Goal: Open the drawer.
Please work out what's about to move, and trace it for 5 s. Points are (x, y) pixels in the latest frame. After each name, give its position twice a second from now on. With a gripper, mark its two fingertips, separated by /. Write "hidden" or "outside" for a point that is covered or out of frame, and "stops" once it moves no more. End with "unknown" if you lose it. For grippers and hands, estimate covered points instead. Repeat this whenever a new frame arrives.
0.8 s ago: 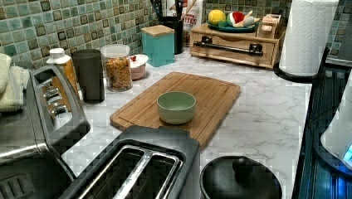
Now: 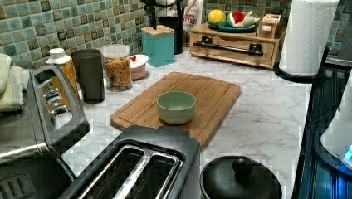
robot gripper: (155, 29)/(179, 24) (173, 30)/(194, 24) (192, 31)/(208, 25) (207, 25)/(220, 19) (209, 25)/(221, 18) (212, 36)/(222, 27) (213, 46)/(222, 35) (214, 58)/(223, 45) (215, 61)/(223, 48) (215, 63)/(224, 50) (217, 65)/(225, 53)

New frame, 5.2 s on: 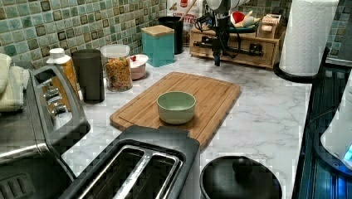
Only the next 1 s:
wooden drawer with black handle: (233, 48) (228, 52) (223, 56)
robot gripper: (217, 66)/(225, 54) (206, 73)/(217, 61) (194, 80)/(208, 68)

